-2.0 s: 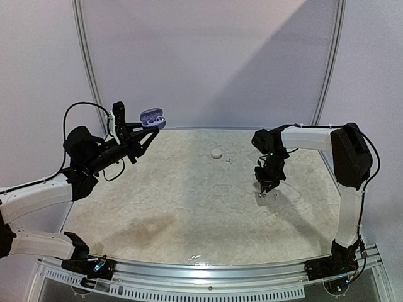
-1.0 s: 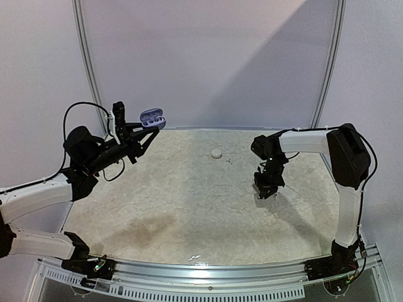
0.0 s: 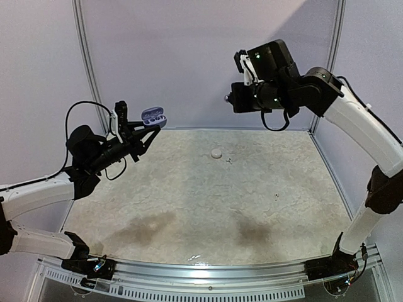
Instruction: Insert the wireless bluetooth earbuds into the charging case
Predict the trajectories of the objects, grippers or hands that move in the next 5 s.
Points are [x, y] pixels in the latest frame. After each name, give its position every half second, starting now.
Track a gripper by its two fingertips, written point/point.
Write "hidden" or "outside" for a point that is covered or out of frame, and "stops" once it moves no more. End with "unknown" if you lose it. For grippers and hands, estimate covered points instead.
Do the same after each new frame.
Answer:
purple charging case: [154, 118] [159, 118] [163, 118] [163, 120] [162, 122] [162, 122] [162, 124] [163, 129] stops
purple earbud: [228, 98] [181, 92] [157, 110] [154, 118] [153, 123] [154, 123] [155, 124] [155, 130] stops
robot's left gripper: [155, 123]/[159, 128] [162, 123]/[165, 128] [166, 127]/[169, 133] [165, 126]/[168, 132] [165, 127]/[168, 133] [164, 126]/[168, 132] [164, 127]/[167, 133] [164, 131]/[168, 137] [164, 133]/[168, 139] stops
robot's right gripper: [230, 99]/[233, 99] [166, 90]/[169, 88] [157, 108]/[160, 105] [157, 116]/[160, 114] [157, 121]/[160, 118] [160, 119]/[162, 117] [161, 120]/[163, 117] [160, 125]/[163, 122] [161, 128]/[165, 124] stops

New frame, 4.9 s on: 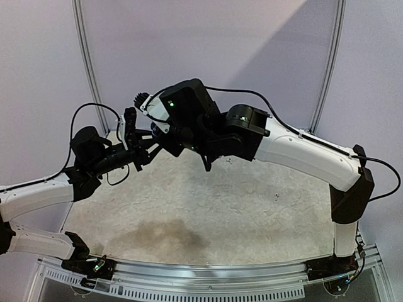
purple charging case: [162, 131] [163, 132] [164, 134] [164, 135] [164, 135] [165, 136] [166, 139] [165, 140] [164, 139] stops
purple earbud: [156, 131] [156, 133] [157, 135] [158, 135] [158, 138] [158, 140] [159, 142] [159, 142] [158, 141] [157, 141] [157, 138]
robot's left gripper: [164, 134]/[168, 140] [165, 136]/[168, 141] [165, 138]/[168, 143] [165, 140]/[168, 144] [165, 140]/[168, 145] [166, 142]/[169, 148] stops
robot's right gripper: [160, 130]/[167, 121] [161, 132]/[169, 121] [161, 135]/[170, 122] [161, 137]/[173, 121] [162, 138]/[168, 130] [162, 141]/[166, 134] [163, 143]/[167, 136] [163, 144]/[167, 136] [162, 145]/[169, 134] stops

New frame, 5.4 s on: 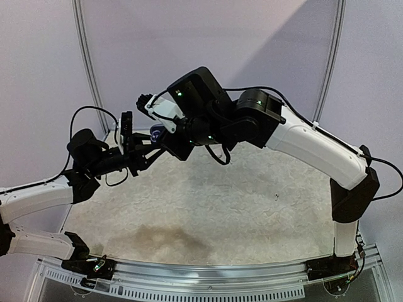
purple charging case: [162, 134] [161, 133] [161, 134] [163, 138] [163, 143] [164, 144] [164, 144] [164, 145] [164, 144] [166, 147] [167, 151]
purple earbud: [156, 136] [155, 134] [155, 134] [156, 138] [157, 144] [157, 145] [157, 145] [158, 146] [158, 146] [160, 150] [161, 155]
robot's left gripper: [165, 140]/[167, 147] [164, 139]/[166, 145] [164, 138]/[165, 144] [166, 143]/[166, 150] [167, 147]/[167, 155] [168, 147]/[167, 155] [168, 147]/[167, 155] [168, 147]/[168, 155] [168, 147]/[168, 155] [168, 147]/[168, 155] [169, 151]/[170, 161]
robot's right gripper: [159, 142]/[169, 129] [156, 142]/[167, 127] [158, 135]/[167, 123] [156, 128]/[160, 119] [154, 135]/[157, 129] [154, 137]/[156, 131] [156, 142]/[158, 137] [158, 144]/[159, 140] [158, 145]/[161, 138] [158, 137]/[163, 127] [155, 127]/[163, 120]

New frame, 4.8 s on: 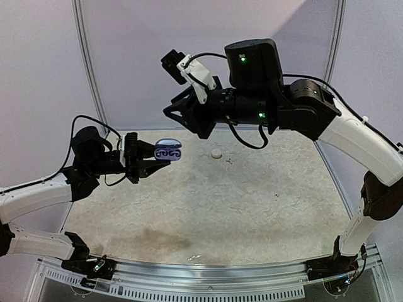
purple charging case: [167, 150] [168, 153] [166, 150] [160, 135] [159, 135] [157, 133] [157, 134] [157, 134] [165, 134] [253, 149] [278, 168]
robot's left gripper: [169, 151]/[170, 161] [169, 153]/[170, 164] [169, 151]/[169, 160] [164, 136]/[163, 144] [163, 136]/[162, 144] [162, 135]/[161, 143] [162, 135]/[161, 143] [162, 136]/[160, 144] [163, 126]/[163, 146] [160, 125]/[164, 148] [159, 128]/[165, 150]
robot's right gripper: [165, 112]/[172, 103] [155, 146]/[162, 139] [165, 144]/[182, 128] [173, 142]/[185, 124] [163, 141]/[168, 132] [163, 139]/[166, 132] [159, 145]/[163, 138] [160, 144]/[163, 137] [168, 143]/[171, 137] [252, 148]/[257, 149] [277, 168]/[281, 171]

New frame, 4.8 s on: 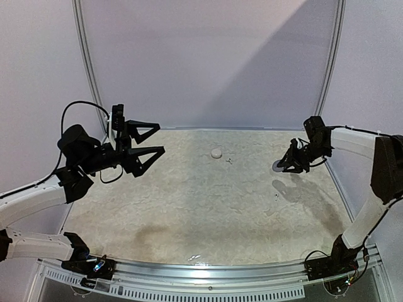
purple charging case: [279, 166] [277, 172] [278, 173] [280, 176] stops
robot's left gripper: [159, 127]/[164, 149] [161, 130]/[167, 150] [159, 128]/[166, 145] [157, 125]/[165, 143] [157, 125]/[165, 143] [172, 131]/[181, 147] [195, 127]/[206, 139] [203, 137]/[218, 145] [208, 140]/[224, 148] [213, 138]/[228, 143] [214, 133]/[222, 147]
robot's right gripper: [278, 166]/[282, 170] [278, 170]/[281, 174] [278, 171]/[282, 175] [279, 172]/[286, 179] [280, 165]/[294, 178] [289, 145]/[307, 157] [292, 142]/[311, 151] [287, 140]/[306, 149] [284, 142]/[304, 151] [290, 133]/[312, 142] [300, 128]/[322, 137]

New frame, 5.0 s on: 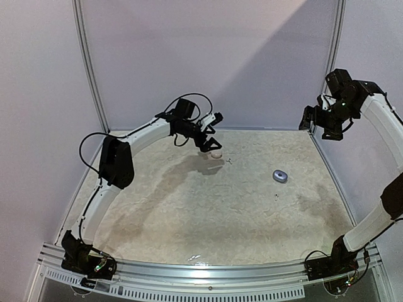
robot's left gripper: [215, 133]/[221, 148] [217, 139]/[213, 156] [209, 142]/[204, 160] [202, 143]/[198, 160] [199, 148]/[195, 164] [199, 144]/[196, 162] [200, 138]/[198, 155] [201, 133]/[202, 149] [198, 131]/[205, 144] [199, 126]/[205, 142] [210, 128]/[211, 146]
robot's right gripper: [300, 128]/[322, 137] [298, 126]/[320, 135] [246, 105]/[261, 118] [217, 123]/[226, 140] [213, 128]/[220, 147] [215, 127]/[221, 147] [210, 142]/[215, 162] [214, 131]/[216, 152] [217, 119]/[217, 140] [225, 128]/[225, 149] [223, 130]/[223, 150]

